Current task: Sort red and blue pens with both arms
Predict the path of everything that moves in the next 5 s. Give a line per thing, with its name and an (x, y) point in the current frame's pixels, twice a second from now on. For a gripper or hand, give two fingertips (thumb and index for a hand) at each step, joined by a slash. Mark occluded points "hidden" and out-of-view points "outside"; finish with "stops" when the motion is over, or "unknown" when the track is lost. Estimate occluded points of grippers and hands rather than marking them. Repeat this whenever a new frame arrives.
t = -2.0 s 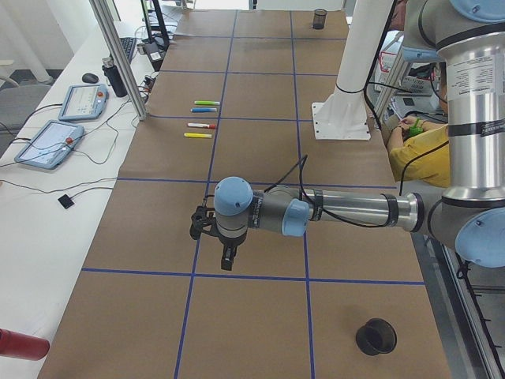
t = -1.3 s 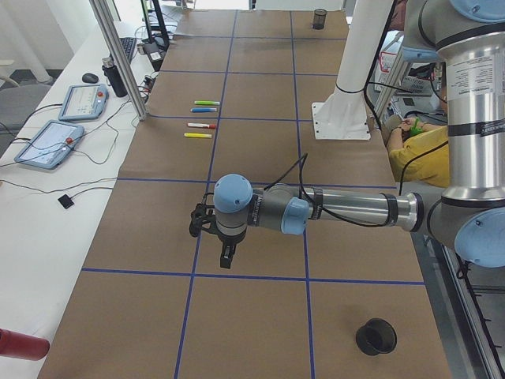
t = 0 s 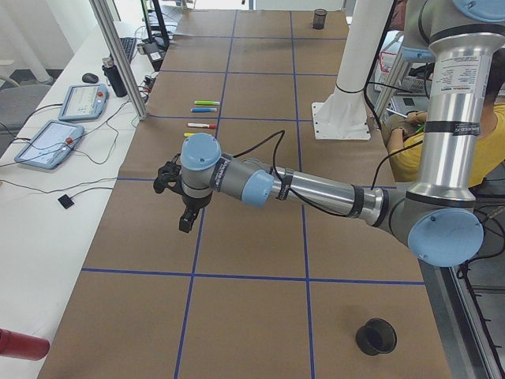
green handheld tool: (418, 130) hidden hidden hidden (413, 126) (412, 115) (411, 102) (411, 100) (410, 108) stops
hand on the right: (410, 119)/(406, 117) outside outside outside (409, 119)/(405, 118) (411, 98)/(410, 93) (417, 74)/(418, 65) (423, 73)/(426, 64) (418, 83)/(420, 75) (418, 82)/(421, 75) (416, 82)/(417, 75)
robot's left gripper: (188, 228)/(201, 204) (180, 205)/(195, 183) (175, 172)/(191, 154) (181, 150)/(195, 133) (188, 134)/(199, 118) (195, 123)/(202, 108) (202, 120)/(207, 107) (210, 124)/(214, 114) (212, 126)/(216, 117) (212, 130)/(215, 120) (213, 130)/(216, 123)
robot's right gripper: (243, 6)/outside (240, 8)/(236, 1) (236, 13)/(232, 5) stops

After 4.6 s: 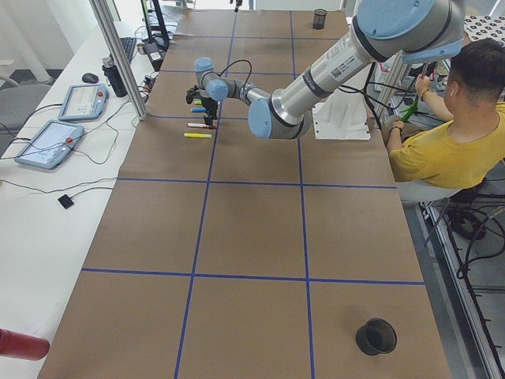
white pen with red cap: (202, 126) (202, 126) (202, 126) (202, 126) (205, 122) (210, 116) (216, 111) (219, 114) (222, 125) (236, 168) (252, 215)
hand on the right: (418, 82)/(421, 74) (415, 82)/(416, 75) (413, 82)/(411, 75) (414, 84)/(415, 76) (414, 85)/(415, 77) (412, 85)/(412, 77) (410, 86)/(409, 78) outside outside outside outside
robot's left gripper: (212, 130)/(215, 121) (213, 130)/(216, 123) (213, 131)/(216, 124) (213, 130)/(215, 125) (213, 129)/(213, 127) (213, 120)/(214, 118) (223, 117)/(225, 114) (235, 116)/(236, 113) (237, 132)/(238, 129) (241, 164)/(242, 161) (263, 207)/(264, 202)

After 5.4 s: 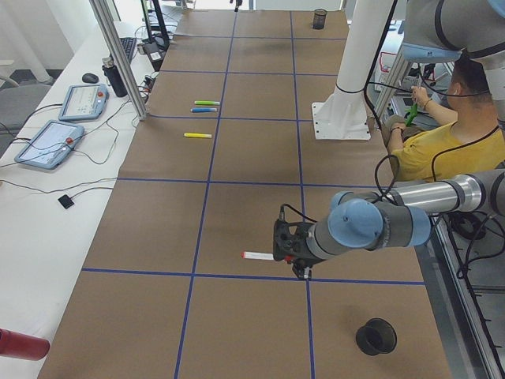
white pen with red cap: (267, 257) (312, 281) (348, 298) (362, 301) (376, 303) (379, 309) (380, 316) (380, 322) (378, 325) (376, 329) hidden
hand on the right: (413, 95)/(413, 87) (411, 99)/(410, 92) (410, 102)/(408, 95) (411, 99)/(407, 94) (412, 96)/(406, 93) (410, 99)/(404, 96) (408, 103)/(403, 99) (407, 106)/(402, 102) (408, 108)/(403, 105) stops
robot's left gripper: (292, 264)/(292, 258) (340, 292)/(338, 286) (368, 287)/(365, 282) (382, 278)/(378, 274) (391, 280)/(386, 277) (391, 290)/(386, 289) (391, 294)/(386, 293) (391, 300)/(385, 299) (399, 308)/(378, 302) (400, 321)/(372, 309) (391, 343)/(361, 320)

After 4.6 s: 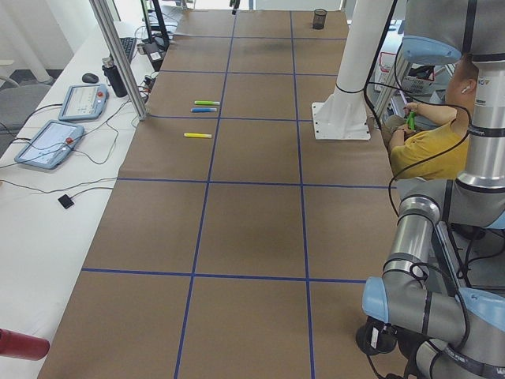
hand on the right: (409, 111)/(404, 107) (409, 111)/(404, 107) (409, 112)/(404, 109) (406, 116)/(401, 113) stops
robot's left gripper: (399, 325)/(370, 312) (385, 349)/(356, 322) (332, 348)/(313, 310) (272, 316)/(272, 280) (233, 273)/(240, 243) (227, 260)/(237, 234) (228, 262)/(238, 236) (229, 264)/(239, 237) (229, 264)/(239, 237) (227, 264)/(237, 238) (225, 267)/(235, 241)
robot's right gripper: (234, 16)/(231, 9) (233, 18)/(231, 11) (234, 19)/(231, 12) (234, 20)/(232, 14) (231, 28)/(230, 22) (225, 46)/(225, 40) (223, 61)/(224, 54) (220, 83)/(224, 74) (213, 99)/(217, 88) (210, 105)/(213, 94) (212, 112)/(214, 102)

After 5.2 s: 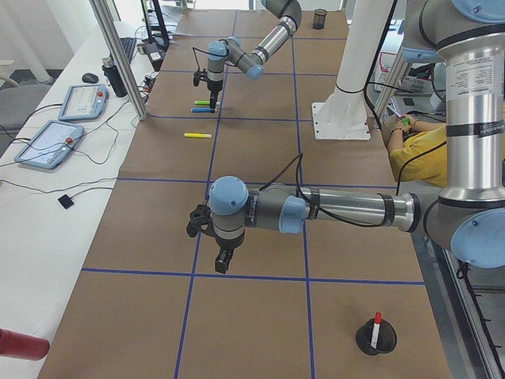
blue pen: (204, 110) (204, 110) (204, 110) (204, 110) (204, 110) (204, 110) (204, 110) (203, 105) (202, 97) (201, 89) (201, 69)
robot's right gripper: (213, 113)/(215, 103) (214, 114)/(216, 107) (214, 113)/(215, 108) (214, 113)/(215, 109) (215, 113)/(216, 109) (216, 114)/(216, 110) (216, 113)/(216, 111) (216, 113)/(216, 111) (213, 109)/(213, 107) (214, 95)/(214, 93) (214, 72)/(214, 71)

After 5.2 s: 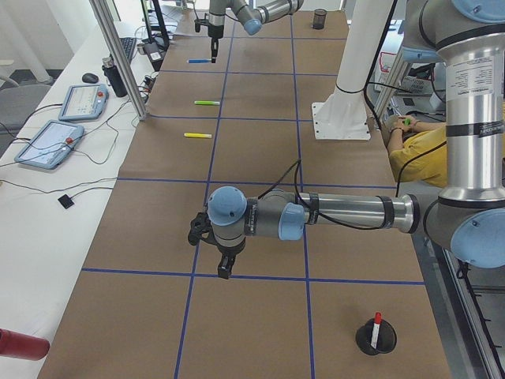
blue pen: (201, 61) (211, 41) (225, 24) (246, 13) (269, 10) (292, 6) (301, 10) (306, 12) hidden hidden hidden
robot's right gripper: (214, 64)/(214, 62) (220, 41)/(219, 40) (235, 25)/(234, 24) (258, 13)/(257, 11) (282, 6)/(282, 5) (301, 10)/(302, 10) (312, 17)/(313, 17) (314, 14)/(315, 14) (312, 4)/(312, 3) outside outside

